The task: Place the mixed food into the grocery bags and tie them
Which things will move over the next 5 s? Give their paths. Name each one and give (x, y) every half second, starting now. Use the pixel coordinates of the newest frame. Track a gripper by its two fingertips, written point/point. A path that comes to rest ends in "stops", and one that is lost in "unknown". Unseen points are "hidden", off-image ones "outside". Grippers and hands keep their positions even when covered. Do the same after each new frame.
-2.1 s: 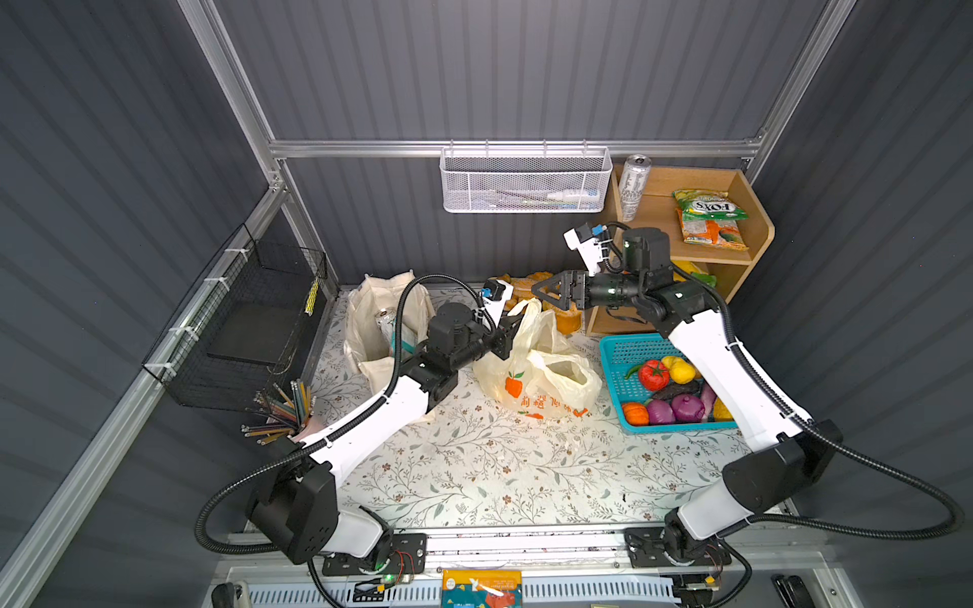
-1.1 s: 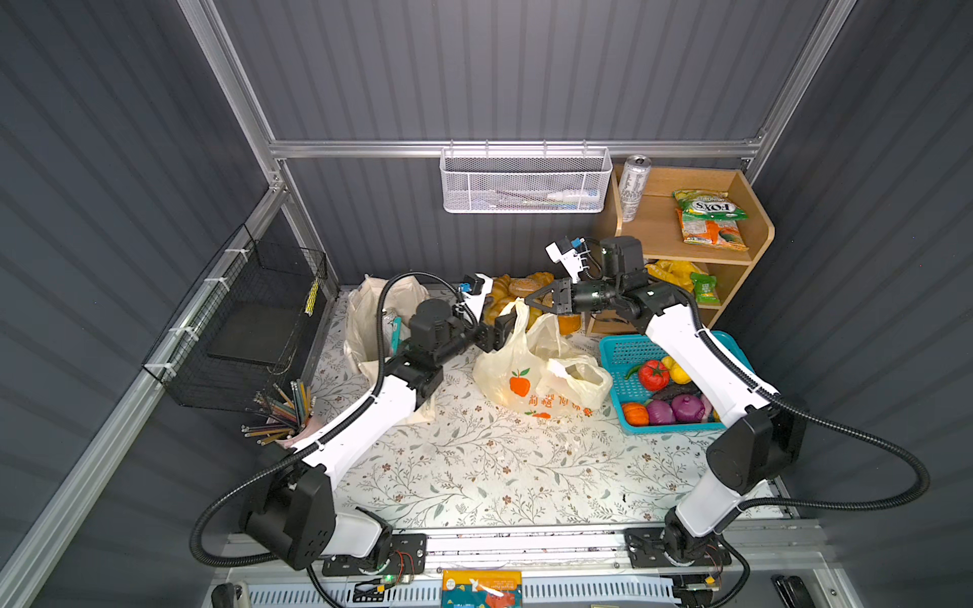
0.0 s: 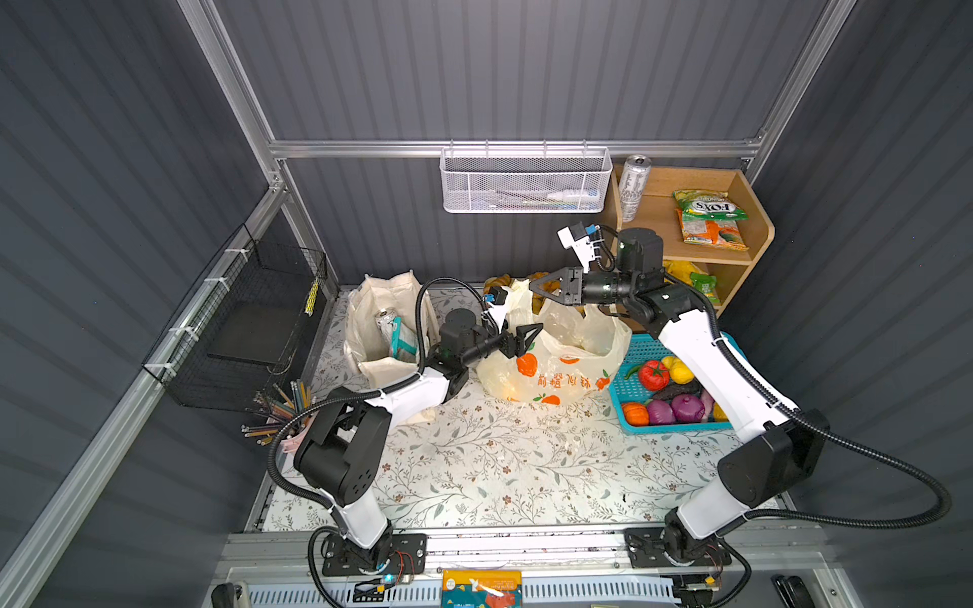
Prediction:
cream plastic bag with orange print: (552, 353) (553, 353) (550, 354) (543, 360) (541, 362) (545, 362) (547, 362) (543, 368) stops
robot's left gripper: (524, 311)/(543, 326) (528, 309)/(537, 316) (526, 314)/(526, 315) (528, 324)/(529, 324) (529, 326)/(530, 326) (528, 326)/(528, 327) (528, 309)/(529, 310) (544, 335)/(544, 335) (544, 349)/(546, 353) stops
robot's right gripper: (530, 286)/(530, 286) (530, 289)/(531, 289) (594, 287)/(610, 288) (599, 321)/(624, 319) (588, 329)/(610, 321) (589, 312)/(591, 312) (568, 314)/(569, 313) (541, 323)/(543, 322) (534, 319)/(535, 318) (527, 329)/(528, 328) (522, 337)/(523, 336)

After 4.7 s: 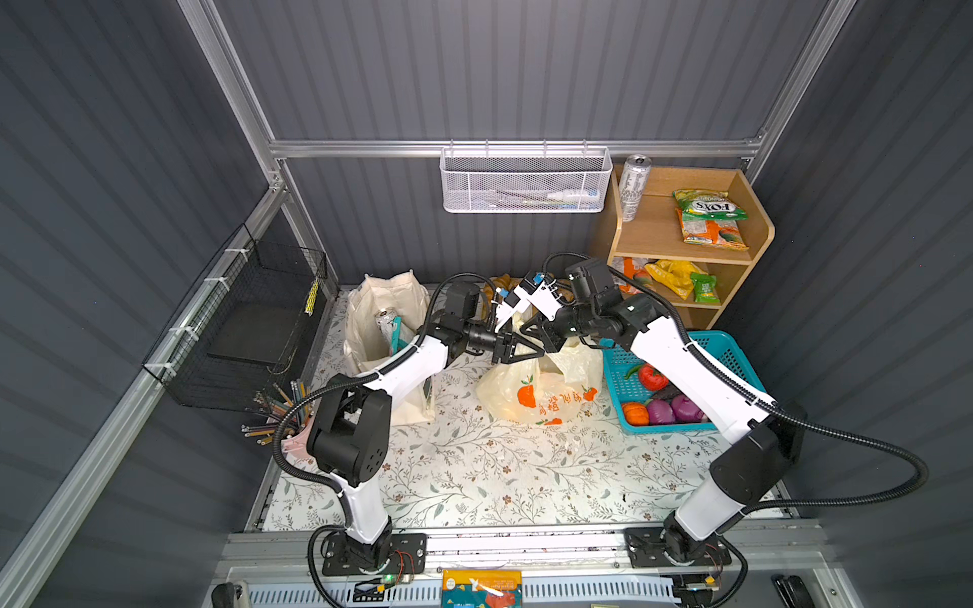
cream plastic bag with orange print: (540, 377) (541, 374) (540, 372) (538, 370) (539, 369) (541, 369) (539, 367) (533, 364) stops
robot's left gripper: (544, 346)/(544, 354) (542, 348)/(543, 355) (543, 340)/(544, 345) (541, 338)/(541, 339) (540, 339)/(540, 340) (541, 338)/(541, 339) (541, 338)/(541, 338) (536, 329)/(536, 330) (530, 326)/(531, 328) (531, 325)/(532, 325) (525, 330)/(528, 333)
robot's right gripper: (521, 331)/(522, 329) (521, 339)/(522, 338) (517, 330)/(518, 329) (511, 338)/(523, 326) (547, 293)/(562, 288) (523, 305)/(533, 306) (519, 303)/(519, 303) (532, 325)/(533, 324) (542, 340)/(543, 340) (540, 348)/(541, 348) (535, 354)/(536, 355)

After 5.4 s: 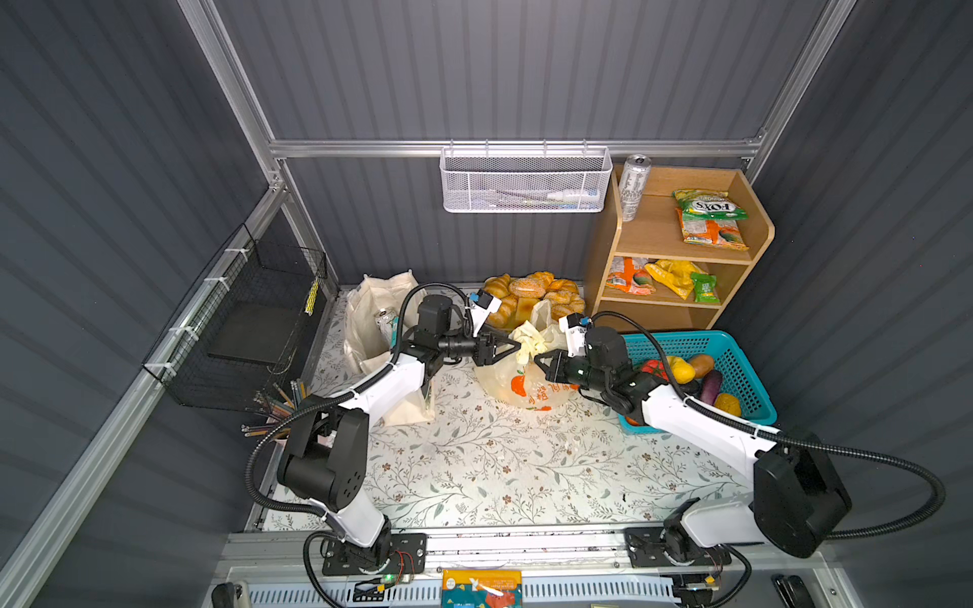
cream plastic bag with orange print: (528, 363) (527, 363) (526, 364) (525, 366) (525, 369) (528, 368) (521, 359) (521, 354) (521, 353) (521, 347) (518, 344)
robot's left gripper: (512, 338)/(519, 345) (514, 333)/(522, 342) (531, 340)/(538, 352) (524, 352)/(533, 364) (533, 360)/(535, 363) (538, 364)/(539, 364) (525, 347)/(525, 348) (526, 345)/(526, 346) (524, 344)/(525, 345) (518, 331)/(518, 331) (518, 319)/(519, 319)
robot's right gripper: (535, 358)/(537, 359) (534, 360)/(535, 361) (534, 362)/(536, 362) (535, 365)/(536, 365) (536, 367)/(537, 368) (547, 376)/(548, 377) (537, 378)/(549, 382) (554, 353)/(565, 369) (534, 322)/(546, 345) (536, 286)/(546, 312) (521, 303)/(534, 329)

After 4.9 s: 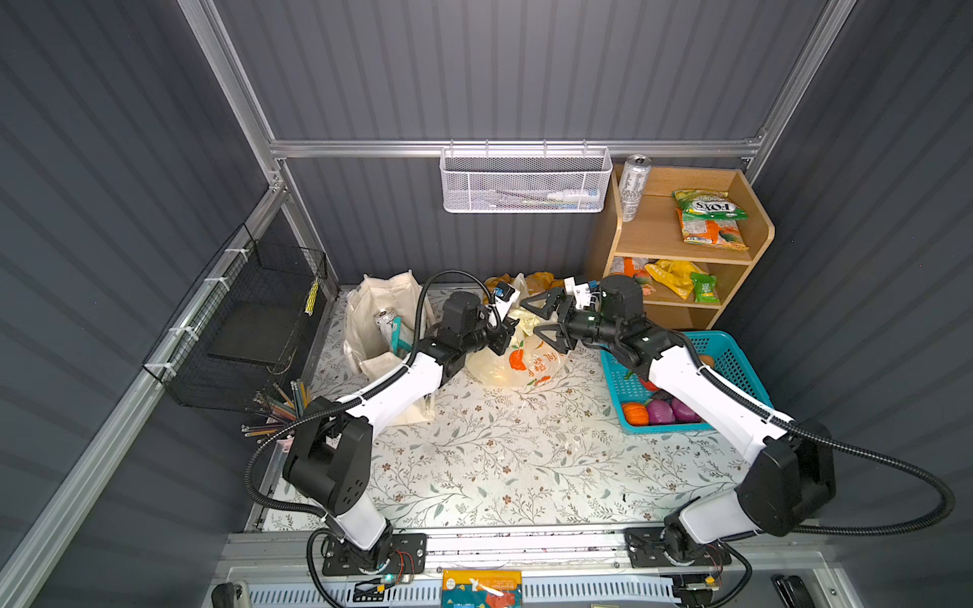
cream plastic bag with orange print: (518, 345) (517, 340) (518, 342) (512, 348) (509, 351) (510, 350) (511, 352) (518, 360) (538, 376) stops
robot's left gripper: (518, 320)/(519, 321) (518, 318)/(519, 318) (522, 322)/(523, 322) (524, 326)/(524, 326) (527, 335)/(527, 336) (521, 348)/(528, 357) (505, 310)/(517, 318) (523, 325)/(531, 330) (541, 364)/(548, 368) (513, 338)/(524, 344) (520, 307)/(532, 314)
robot's right gripper: (522, 303)/(534, 329) (516, 302)/(530, 328) (515, 301)/(524, 320) (516, 312)/(516, 313) (520, 319)/(521, 320) (529, 319)/(529, 320) (531, 327)/(531, 327) (535, 337)/(535, 337) (537, 333)/(537, 333) (544, 341)/(544, 341) (546, 349)/(546, 349)

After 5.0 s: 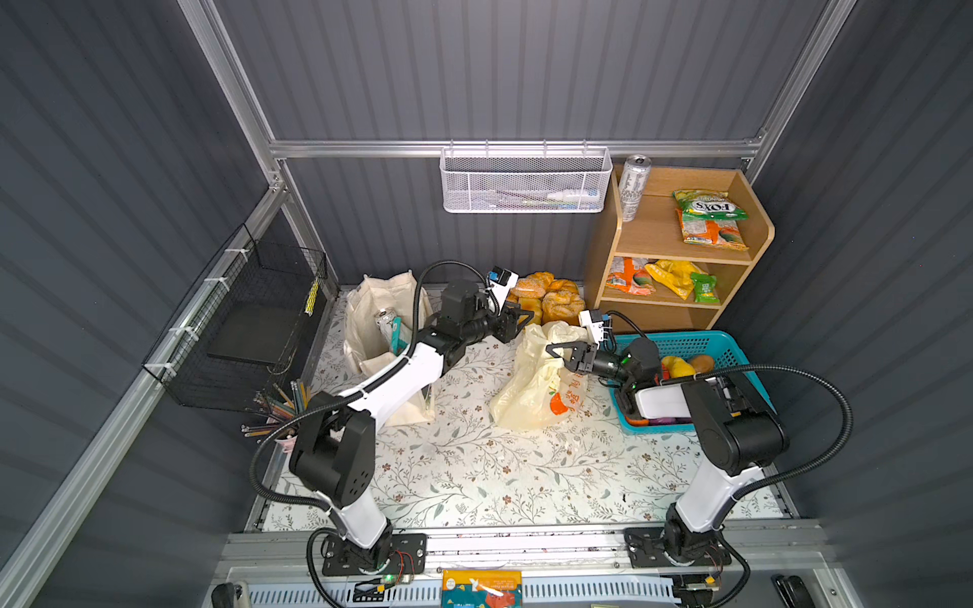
robot's left gripper: (520, 307)/(532, 314) (526, 340)/(540, 347) (539, 371)/(540, 371) (544, 359)/(545, 359) (551, 362)/(552, 362) (551, 380)/(551, 380) (540, 352)/(544, 355) (516, 338)/(526, 343) (557, 338)/(565, 345) (557, 402)/(564, 408) (553, 357)/(561, 365)

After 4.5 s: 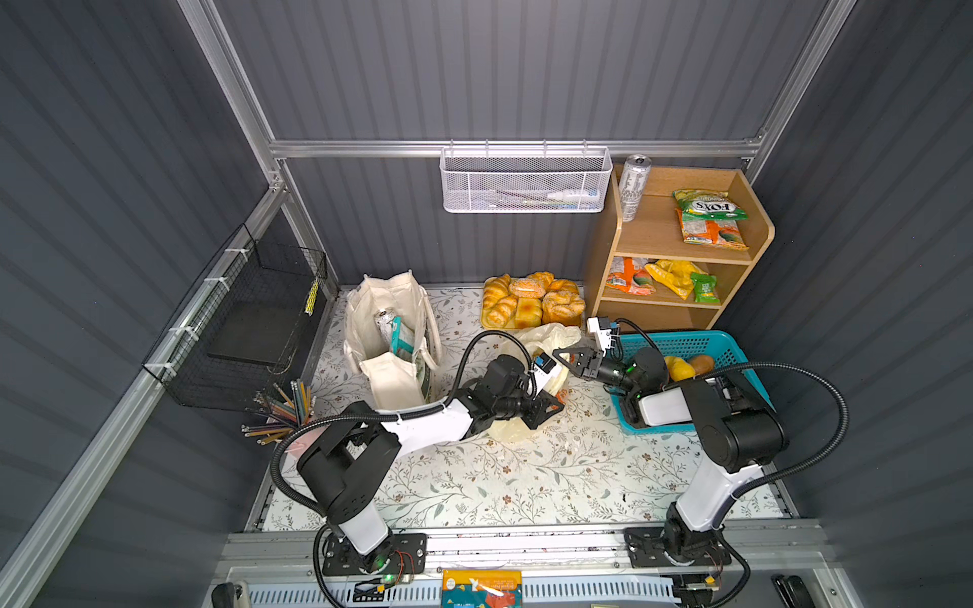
robot's left gripper: (557, 402)/(564, 408) (553, 357)/(561, 365) (546, 360)/(553, 366) (557, 374)/(563, 381) (558, 377)/(558, 377) (553, 375)/(554, 376) (553, 375)/(554, 375) (554, 375)/(554, 376) (557, 372)/(558, 372) (558, 377)/(559, 377) (557, 381)/(557, 381)
robot's right gripper: (553, 353)/(553, 353) (553, 354)/(553, 355) (553, 356)/(553, 356) (552, 356)/(552, 356) (553, 353)/(553, 356) (563, 353)/(564, 360) (574, 363)/(576, 367) (571, 362)/(572, 366) (556, 361)/(557, 362) (548, 369)/(548, 370) (550, 365)/(551, 370)

